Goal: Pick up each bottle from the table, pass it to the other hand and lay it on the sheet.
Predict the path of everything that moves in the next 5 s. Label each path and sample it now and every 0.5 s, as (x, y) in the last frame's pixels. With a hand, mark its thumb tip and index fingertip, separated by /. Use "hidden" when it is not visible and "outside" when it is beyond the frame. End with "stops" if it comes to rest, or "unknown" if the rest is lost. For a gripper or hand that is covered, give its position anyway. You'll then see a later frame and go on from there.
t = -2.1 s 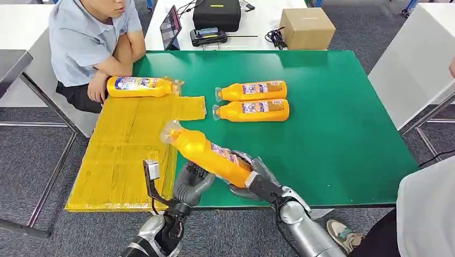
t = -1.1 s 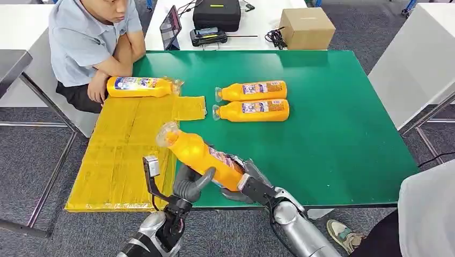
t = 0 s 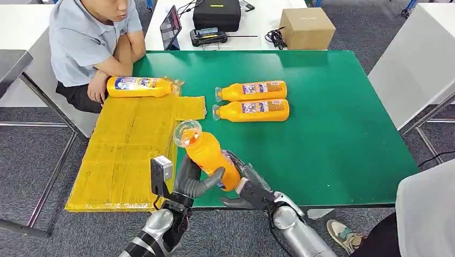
orange detergent bottle: (210, 156) (208, 154) (218, 158) (181, 146) (164, 148) (154, 147) (153, 143) (151, 138) stops
left robot hand: (223, 170)/(200, 143) (221, 168)/(199, 142) (215, 174)/(213, 141) (184, 160)/(185, 130) (170, 162)/(172, 134) (161, 162)/(163, 135) (160, 158)/(161, 131) (158, 154)/(159, 127) (158, 155)/(159, 127) (169, 160)/(172, 132) (172, 169)/(176, 135)
right robot hand: (222, 201)/(226, 150) (220, 202)/(226, 152) (224, 204)/(231, 153) (222, 203)/(227, 153) (219, 198)/(223, 150) (216, 195)/(219, 148) (216, 195)/(218, 149) (215, 195)/(218, 150) (215, 195)/(218, 150) (216, 200)/(219, 155) (218, 202)/(222, 157)
operator's hand with red bracelet: outside outside (451, 51)/(446, 70) (384, 71)/(373, 81) (357, 87)/(346, 96) (341, 96)/(329, 103) (340, 94)/(327, 101) (338, 92)/(326, 99) (391, 84)/(375, 92) (411, 93)/(393, 102) outside

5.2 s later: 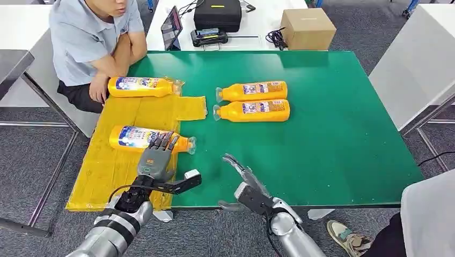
orange detergent bottle: (150, 140) (150, 140) (150, 140) (150, 140) (145, 129) (139, 115) (137, 109) stops
orange detergent bottle: (254, 111) (254, 111) (258, 124) (265, 153) (268, 167) stops
left robot hand: (173, 173)/(178, 136) (188, 177)/(179, 138) (187, 184)/(156, 144) (187, 191)/(154, 151) (194, 196)/(164, 151) (207, 199)/(178, 150) (216, 201)/(190, 150) (217, 199)/(192, 148) stops
right robot hand: (218, 203)/(223, 158) (229, 198)/(242, 152) (259, 190)/(289, 147) (274, 201)/(305, 154) (283, 196)/(311, 152) (288, 182)/(312, 146) (279, 176)/(297, 142) (264, 176)/(280, 141) (260, 176)/(276, 141) (260, 180)/(275, 142) (263, 183)/(274, 144)
person's right hand: outside (149, 33)/(151, 43) (221, 108)/(219, 118) (240, 148)/(235, 159) (197, 136)/(195, 145) (145, 80)/(145, 88) (125, 19)/(130, 23) (121, 3)/(127, 1) stops

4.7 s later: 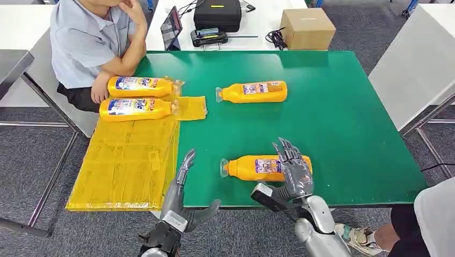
orange detergent bottle: (268, 168) (268, 168) (268, 168) (268, 168) (267, 166) (267, 162) (261, 161) (247, 154) (230, 149) (219, 152) (207, 156)
left robot hand: (218, 201)/(194, 150) (219, 202)/(195, 151) (220, 204)/(196, 152) (220, 206)/(198, 153) (221, 207)/(199, 155) (223, 207)/(200, 155) (216, 199)/(193, 151) (210, 189)/(191, 153) (216, 186)/(200, 155) (223, 181)/(203, 155) (224, 176)/(201, 153)
right robot hand: (260, 182)/(274, 143) (265, 183)/(274, 144) (270, 184)/(275, 146) (275, 185)/(275, 148) (277, 182)/(277, 144) (276, 178)/(279, 148) (273, 181)/(276, 151) (260, 179)/(263, 147) (244, 174)/(247, 141) (235, 176)/(236, 143) (227, 181)/(226, 146)
person's right hand: (120, 6)/(129, 1) (123, 6)/(130, 1) (126, 6)/(131, 1) (130, 6)/(135, 1) (135, 6)/(141, 1) (142, 4)/(148, 1) (144, 7)/(150, 8) (132, 7)/(131, 10) (120, 10)/(113, 10) stops

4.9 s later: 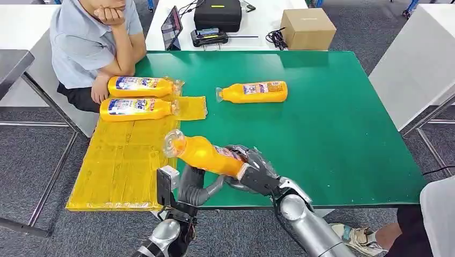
orange detergent bottle: (208, 156) (203, 156) (202, 155) (202, 156) (198, 153) (198, 151) (202, 164) (176, 154) (150, 143) (141, 141) (141, 144)
left robot hand: (224, 176)/(201, 154) (224, 175)/(201, 151) (222, 170)/(200, 147) (221, 170)/(200, 147) (218, 167)/(198, 143) (215, 167)/(194, 143) (198, 179)/(199, 147) (176, 168)/(176, 138) (154, 157)/(153, 129) (147, 154)/(147, 126) (149, 157)/(151, 126)
right robot hand: (227, 180)/(227, 146) (225, 182)/(223, 147) (223, 182)/(221, 147) (223, 182)/(221, 148) (220, 190)/(224, 143) (223, 192)/(227, 146) (220, 195)/(226, 148) (220, 194)/(225, 147) (219, 193)/(223, 147) (217, 193)/(221, 147) (214, 193)/(218, 147)

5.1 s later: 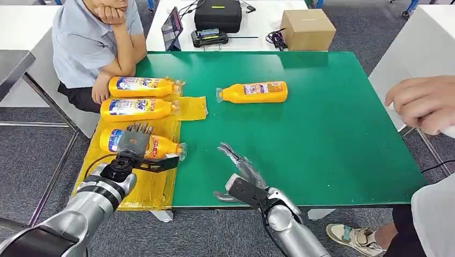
orange detergent bottle: (253, 92) (253, 92) (253, 92) (253, 92) (253, 92) (253, 92) (253, 92) (254, 92) (256, 95) (256, 114) (262, 159)
left robot hand: (150, 158)/(151, 126) (155, 159)/(157, 128) (161, 160)/(163, 129) (163, 160)/(165, 129) (165, 162)/(167, 130) (167, 164)/(169, 133) (170, 170)/(171, 133) (175, 176)/(172, 133) (182, 181)/(172, 137) (190, 186)/(172, 141) (193, 190)/(170, 146)
right robot hand: (214, 193)/(218, 147) (215, 193)/(219, 147) (216, 193)/(220, 147) (216, 192)/(221, 147) (219, 195)/(225, 150) (223, 198)/(230, 153) (228, 201)/(236, 155) (232, 201)/(243, 155) (236, 196)/(251, 151) (240, 190)/(260, 146) (247, 186)/(269, 144)
person's right hand: (122, 10)/(114, 9) (122, 10)/(114, 9) (121, 11)/(113, 9) (121, 11)/(113, 9) (120, 9)/(112, 8) (120, 9)/(112, 7) (121, 9)/(112, 7) (143, 25)/(135, 25) (198, 65)/(189, 72) (239, 116)/(229, 127) (241, 160)/(228, 169)
operator's hand with red bracelet: (402, 90)/(387, 103) (414, 88)/(399, 98) (427, 85)/(412, 92) outside outside outside outside outside outside outside outside

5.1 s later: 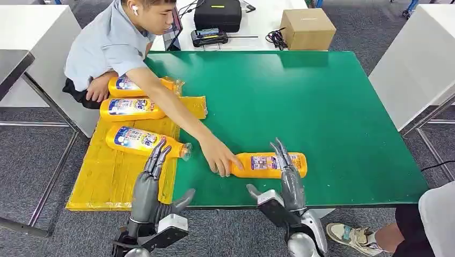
orange detergent bottle: (147, 143) (147, 143) (147, 143) (147, 143) (147, 143) (147, 143) (147, 143) (140, 137) (138, 135) (137, 134) (135, 131)
orange detergent bottle: (264, 165) (264, 165) (264, 165) (264, 165) (264, 165) (264, 165) (264, 165) (264, 165) (263, 164) (263, 158) (264, 155)
left robot hand: (193, 190)/(170, 147) (194, 192)/(172, 148) (196, 194)/(171, 149) (198, 196)/(174, 149) (203, 197)/(180, 149) (206, 196)/(184, 148) (207, 195)/(185, 147) (209, 195)/(187, 146) (210, 194)/(190, 145) (211, 193)/(192, 145) (213, 194)/(196, 145)
right robot hand: (248, 186)/(271, 143) (262, 182)/(277, 143) (270, 187)/(284, 149) (279, 186)/(290, 149) (278, 184)/(287, 147) (277, 184)/(285, 146) (274, 187)/(282, 147) (274, 183)/(283, 145) (274, 181)/(282, 143) (275, 176)/(280, 146) (278, 174)/(281, 146)
person's right hand: (242, 166)/(229, 175) (238, 122)/(255, 125) (233, 116)/(245, 114) (227, 101)/(233, 116) (236, 107)/(249, 101) (202, 110)/(208, 115) (161, 127)/(159, 139) (145, 126)/(144, 139) (142, 123)/(142, 138) (140, 120)/(139, 138) (138, 117)/(139, 134)

